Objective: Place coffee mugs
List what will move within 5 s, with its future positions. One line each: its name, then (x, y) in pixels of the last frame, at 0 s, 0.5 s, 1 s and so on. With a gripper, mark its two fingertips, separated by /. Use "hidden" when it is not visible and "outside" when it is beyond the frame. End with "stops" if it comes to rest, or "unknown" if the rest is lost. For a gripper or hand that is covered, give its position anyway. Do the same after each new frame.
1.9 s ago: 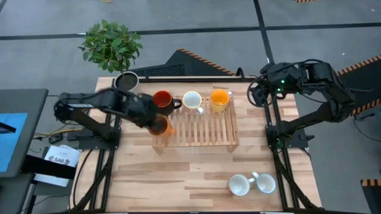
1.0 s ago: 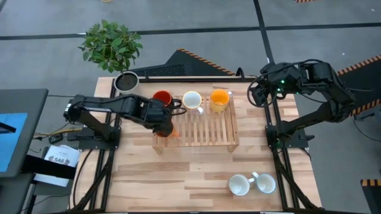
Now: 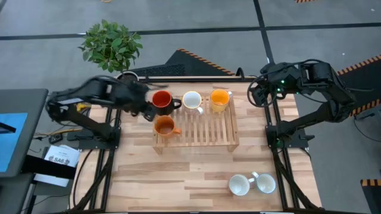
red mug with white interior: (239, 184) (239, 184) (239, 184) (239, 184) (239, 185) (231, 174) (219, 157) (207, 141) (202, 136) (196, 132) (193, 130)
robot's left gripper: (149, 104)/(155, 108) (158, 104)/(159, 111) (150, 105)/(149, 112) (152, 103)/(152, 109) stops
robot's right gripper: (249, 90)/(256, 83) (242, 97)/(247, 90) (238, 96)/(242, 88) (247, 152)/(250, 142) (247, 182)/(251, 174) (240, 184)/(245, 176) (244, 185)/(245, 184) (215, 135)/(216, 135) (208, 130)/(209, 129) (204, 127)/(206, 125) (198, 126)/(201, 123)

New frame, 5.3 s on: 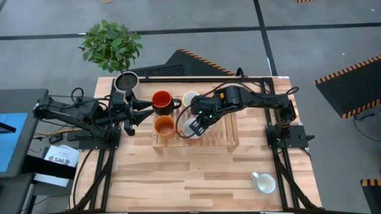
robot's right gripper: (199, 124)/(202, 121) (207, 113)/(210, 110) (237, 111)/(240, 108) (226, 114)/(227, 110) (217, 115)/(217, 111) (226, 129)/(226, 125) (263, 166)/(265, 163) (269, 175)/(271, 172) (266, 179)/(269, 176) (267, 175)/(270, 173) (266, 176)/(268, 173)

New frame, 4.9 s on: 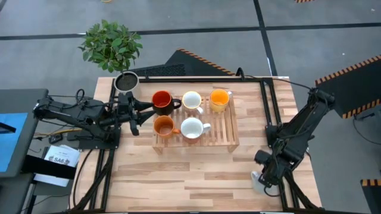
light blue mug: (263, 183) (262, 182) (256, 178) (236, 138) (230, 134) (225, 130) (221, 127) stops
robot's left gripper: (154, 104)/(156, 110) (154, 104)/(156, 110) (154, 104)/(156, 110) (154, 104)/(156, 110) (154, 104)/(156, 110) (154, 104)/(156, 110) (154, 104)/(156, 110) (154, 104)/(156, 110) (154, 100)/(156, 105) (156, 98)/(156, 98) (151, 108)/(151, 108)
robot's right gripper: (267, 175)/(269, 172) (263, 178)/(265, 175) (261, 183)/(261, 182) (239, 130)/(240, 129) (229, 125)/(230, 124) (225, 123)/(227, 121) (228, 123)/(230, 120) (244, 111)/(246, 108) (248, 101)/(248, 101) (240, 107)/(240, 107) (237, 108)/(237, 108)

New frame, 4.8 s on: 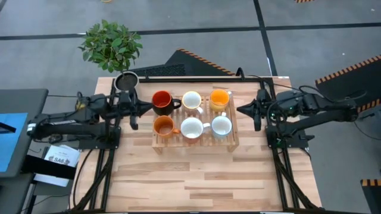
robot's left gripper: (155, 104)/(155, 104) (147, 113)/(147, 113) (147, 119)/(147, 119) (148, 122)/(148, 122) stops
robot's right gripper: (237, 109)/(237, 109) (237, 107)/(237, 107) (237, 106)/(237, 106) (244, 110)/(244, 110) (259, 113)/(259, 113) (254, 120)/(254, 120) (252, 123)/(252, 123) (243, 129)/(243, 129) (239, 131)/(239, 130) stops

